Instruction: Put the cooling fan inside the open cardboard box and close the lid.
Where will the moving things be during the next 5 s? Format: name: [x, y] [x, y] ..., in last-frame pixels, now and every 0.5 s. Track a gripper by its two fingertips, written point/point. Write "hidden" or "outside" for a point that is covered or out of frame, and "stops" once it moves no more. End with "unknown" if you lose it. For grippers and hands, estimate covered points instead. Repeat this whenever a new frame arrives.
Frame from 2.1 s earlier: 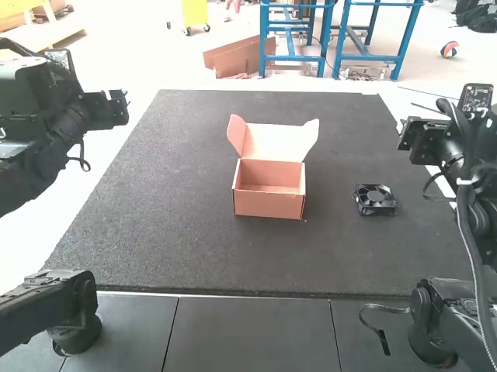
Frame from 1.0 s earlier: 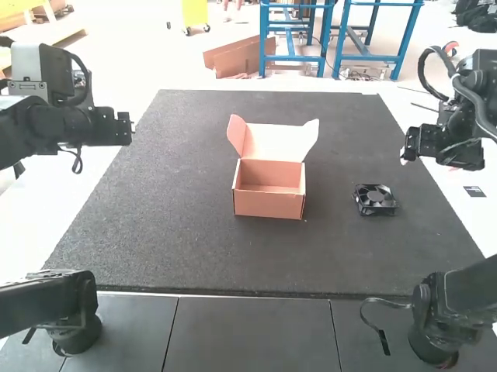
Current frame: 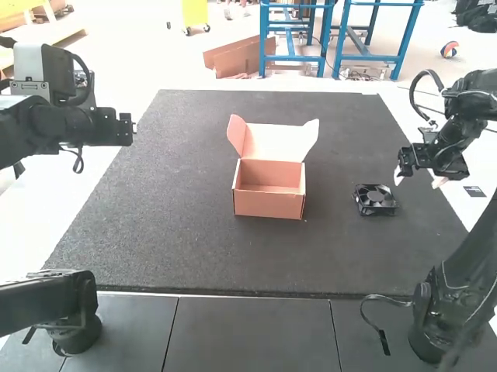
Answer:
black cooling fan: [376, 199] [376, 199] [376, 199] [376, 199] [377, 199] [377, 199] [375, 175] [337, 134] [292, 137] [267, 155] [266, 168]
robot's left gripper: [87, 131]/[131, 129] [86, 128]/[131, 126] [87, 128]/[132, 126] [88, 128]/[132, 126] [88, 129]/[132, 127] [88, 132]/[132, 131] [96, 130]/[139, 131] stops
robot's right gripper: [398, 182]/[433, 183] [399, 186]/[432, 188] [394, 192]/[427, 197] [392, 196]/[424, 201] [394, 201]/[410, 204] [395, 200]/[395, 200] [404, 174]/[404, 174] [366, 134]/[366, 134] [311, 143]/[311, 143] [282, 156]/[282, 156] [285, 168]/[285, 168]

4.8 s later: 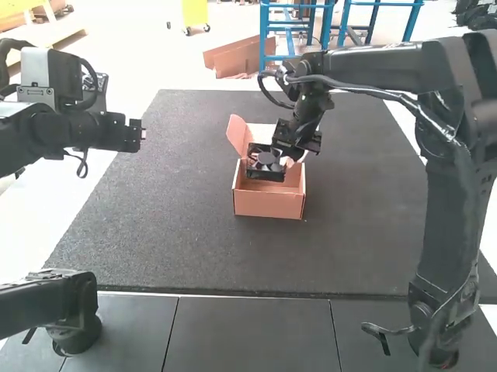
black cooling fan: [266, 162] [266, 177] [266, 187] stops
robot's left gripper: [97, 130]/[141, 133] [97, 131]/[141, 134] [102, 131]/[145, 134] [133, 139]/[171, 145] [157, 130]/[191, 134] [171, 126]/[204, 129] [195, 118]/[226, 121] [208, 122]/[239, 126] stops
robot's right gripper: [284, 165]/[284, 165] [285, 173]/[285, 173] [266, 156]/[290, 163] [282, 118]/[314, 123] [292, 119]/[323, 120] [301, 119]/[331, 124] [295, 120]/[322, 126] [297, 121]/[320, 126] [304, 119]/[313, 121] [307, 121]/[312, 122] [311, 123]/[311, 123]

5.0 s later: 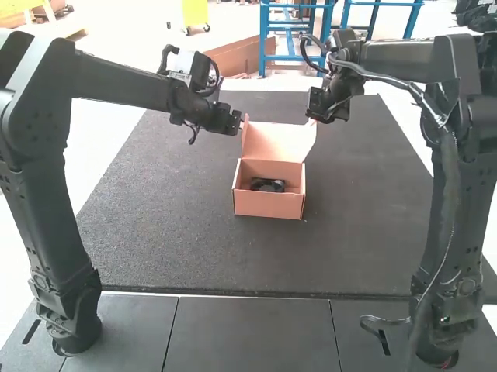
brown cardboard box with lid: [273, 168] [272, 167] [272, 167] [271, 166] [271, 166] [271, 168] [271, 172] [272, 177] stops
robot's left gripper: [209, 122]/[239, 126] [208, 123]/[239, 126] [208, 127]/[239, 131] [212, 132]/[243, 137] [208, 130]/[239, 135] [210, 143]/[241, 149] [209, 150]/[240, 156] [203, 145]/[235, 153] [199, 124]/[232, 132] [216, 100]/[250, 108] [238, 112]/[271, 122]
robot's right gripper: [311, 123]/[311, 123] [304, 123]/[304, 123] [309, 126]/[309, 126] [303, 134]/[303, 134] [302, 145]/[302, 145] [304, 151]/[304, 151] [301, 164]/[301, 164] [305, 181]/[305, 181] [283, 183]/[317, 181] [306, 137]/[341, 139] [349, 112]/[387, 115]

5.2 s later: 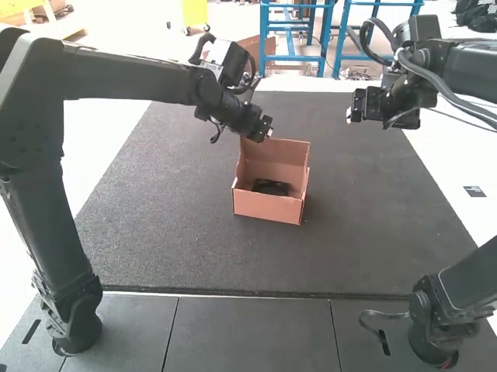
brown cardboard box with lid: [271, 181] [270, 191] stops
robot's left gripper: [236, 122]/[268, 133] [230, 144]/[260, 155] [232, 160]/[261, 172] [232, 140]/[263, 151] [203, 57]/[241, 61] [162, 75]/[202, 79] [149, 120]/[188, 125] [138, 139]/[178, 148] [137, 155]/[176, 165] [117, 165]/[157, 168] [87, 171]/[130, 167]
robot's right gripper: [351, 120]/[387, 123] [342, 125]/[376, 130] [339, 129]/[373, 135] [339, 132]/[372, 139] [342, 101]/[375, 104] [355, 109]/[393, 105] [367, 127]/[409, 123] [369, 149]/[410, 145] [367, 167]/[408, 163] [368, 174]/[409, 170] [370, 181]/[412, 178]

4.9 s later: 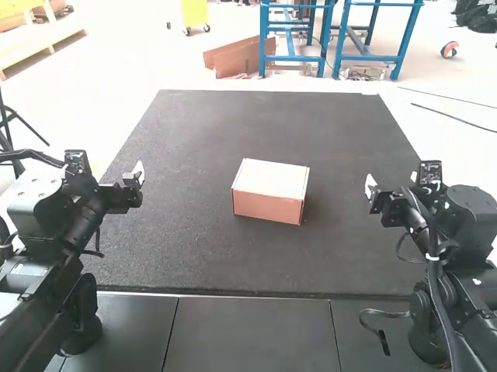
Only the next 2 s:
robot's left gripper: [96, 169]/[138, 167] [78, 174]/[122, 169] stops
robot's right gripper: [370, 181]/[412, 177] [370, 182]/[411, 178] [381, 180]/[423, 180] stops

